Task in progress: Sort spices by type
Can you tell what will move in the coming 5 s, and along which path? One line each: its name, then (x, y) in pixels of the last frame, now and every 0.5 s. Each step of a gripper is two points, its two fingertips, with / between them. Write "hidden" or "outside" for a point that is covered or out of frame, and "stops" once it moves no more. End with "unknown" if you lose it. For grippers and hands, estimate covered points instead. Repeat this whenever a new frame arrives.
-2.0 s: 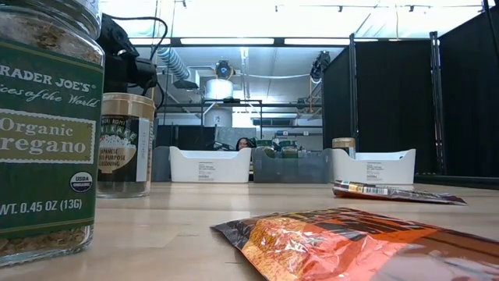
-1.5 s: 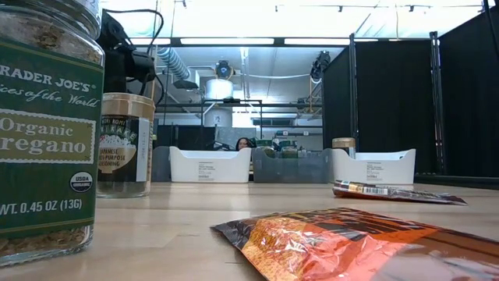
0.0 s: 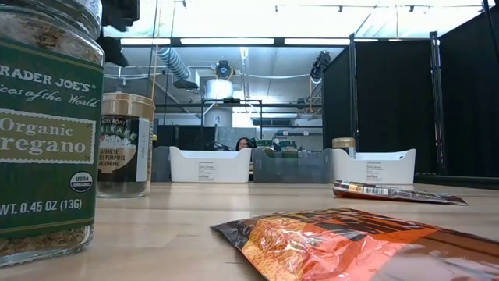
orange seasoning packet: hidden hidden hidden hidden hidden hidden hidden (184, 36) (196, 80) (207, 124) (214, 150)
robot's left gripper: (127, 67)/(124, 34) (39, 72)/outside outside outside outside outside (24, 3)/(23, 3) (179, 41)/(179, 41) (211, 92)/(211, 92) (208, 144)/(208, 144) (204, 146)/(206, 146)

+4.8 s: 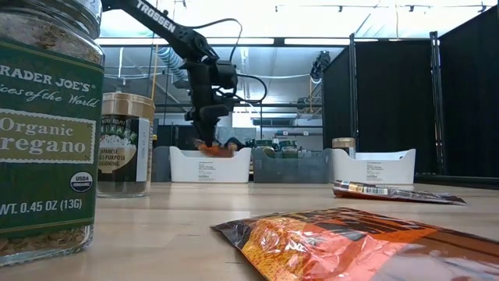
robot's left gripper: (208, 145)/(209, 145) (208, 122)/(209, 118) (180, 68)/(173, 60) (138, 79)/(115, 55) (147, 84)/(128, 65) (146, 97)/(121, 83) (146, 100)/(120, 86) (151, 99)/(122, 85) (140, 104)/(102, 82) (141, 125)/(102, 110) (146, 136)/(112, 127)

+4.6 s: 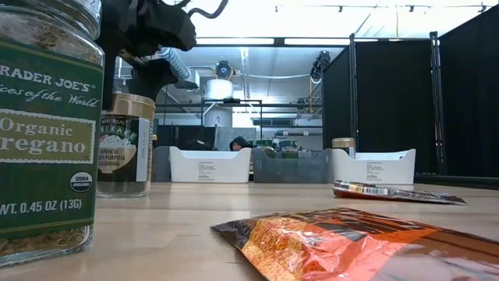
furikake jar with tan lid: (125, 145) (127, 146) (132, 146) (136, 146) (137, 146) (136, 146) (201, 101) (277, 79) (300, 95) (315, 100) (296, 57)
robot's left gripper: (144, 127)/(107, 114) (137, 142)/(104, 133) (144, 144)/(116, 136) (158, 135)/(126, 124) (163, 138)/(133, 129) (160, 137)/(137, 129) (210, 95)/(206, 88) (276, 72)/(284, 67) (312, 95)/(324, 93) (315, 90)/(328, 86) (289, 53)/(298, 42)

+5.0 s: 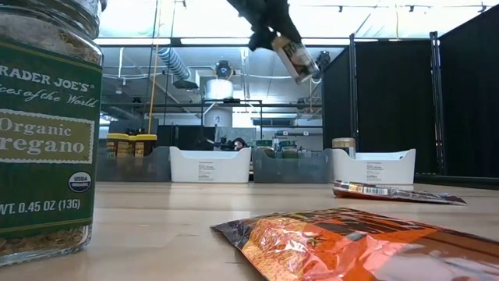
furikake jar with tan lid: (296, 57) (278, 52) (262, 32) (260, 26) (259, 18) (261, 18) (262, 21) (278, 29) (328, 47) (357, 83) (379, 122)
robot's left gripper: (289, 53)/(298, 42) (275, 44)/(280, 30) (261, 26)/(264, 12) (260, 20)/(262, 5) (257, 12)/outside (259, 10)/outside (257, 15)/outside outside outside stops
robot's right gripper: outside (307, 0)/(310, 9) (264, 5)/(269, 18) (255, 10)/(261, 21) (252, 13)/(259, 23) (251, 19)/(257, 27) (251, 22)/(258, 28) (263, 33)/(273, 36) (323, 40)/(337, 43) (346, 90)/(367, 92) (369, 125)/(393, 127)

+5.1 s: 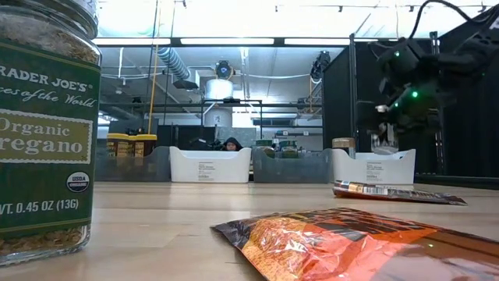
furikake jar with tan lid: (384, 130) (381, 141) (378, 152) (376, 158) (376, 158) (376, 158) (376, 158) (376, 158) (376, 158) (375, 158) (370, 159)
robot's right gripper: (371, 129)/(395, 132) (368, 145)/(391, 146) (365, 148)/(393, 148) (363, 114)/(387, 115) (368, 114)/(369, 114) (378, 131)/(378, 131) (365, 118)/(365, 118) (349, 135)/(349, 135) (345, 149)/(345, 149) (348, 144)/(348, 144) (338, 139)/(338, 139)

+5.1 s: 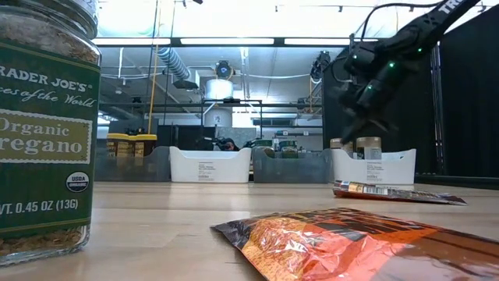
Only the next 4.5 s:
robot's right gripper: (342, 142)/(342, 142) (370, 150)/(370, 150) (379, 147)/(379, 147) (349, 104)/(350, 105) outside/(414, 4) outside outside outside outside outside/(492, 87)

